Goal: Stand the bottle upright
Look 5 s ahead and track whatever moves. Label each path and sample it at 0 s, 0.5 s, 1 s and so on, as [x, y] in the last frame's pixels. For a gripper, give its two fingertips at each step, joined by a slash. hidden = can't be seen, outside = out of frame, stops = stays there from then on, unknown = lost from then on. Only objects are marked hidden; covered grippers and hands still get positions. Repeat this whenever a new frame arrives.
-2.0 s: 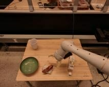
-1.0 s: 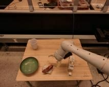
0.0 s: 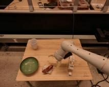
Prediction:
robot's right gripper: [56, 67]/[49, 57] [58, 66]/[50, 56] [64, 63]/[53, 55] [66, 63]/[54, 56] [76, 66]/[62, 61] [78, 67]/[63, 63] [78, 67]/[63, 63] [79, 71]/[65, 67] [80, 72]/[66, 68] [78, 73]/[64, 70] [76, 75]/[64, 73]

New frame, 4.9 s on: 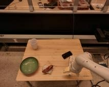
robot's right gripper: [76, 75]/[64, 72] [77, 76]/[65, 74] [77, 75]/[65, 73] [76, 75]/[65, 72] [76, 74]/[65, 71] [76, 74]/[64, 70] [73, 74]/[62, 71] [75, 75]/[63, 72] [75, 75]/[63, 73] [74, 75]/[64, 74] [70, 75]/[67, 74]

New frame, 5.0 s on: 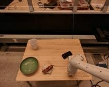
clear plastic bottle: [71, 65] [68, 65] [68, 64] [68, 63] [68, 63] stops
robot's right gripper: [70, 75]/[67, 74] [70, 74]/[66, 74] [70, 73]/[66, 72] [69, 72]/[66, 71] [70, 71]/[66, 70] [71, 70]/[68, 69] [72, 69]/[68, 67] [73, 67]/[69, 66] stops

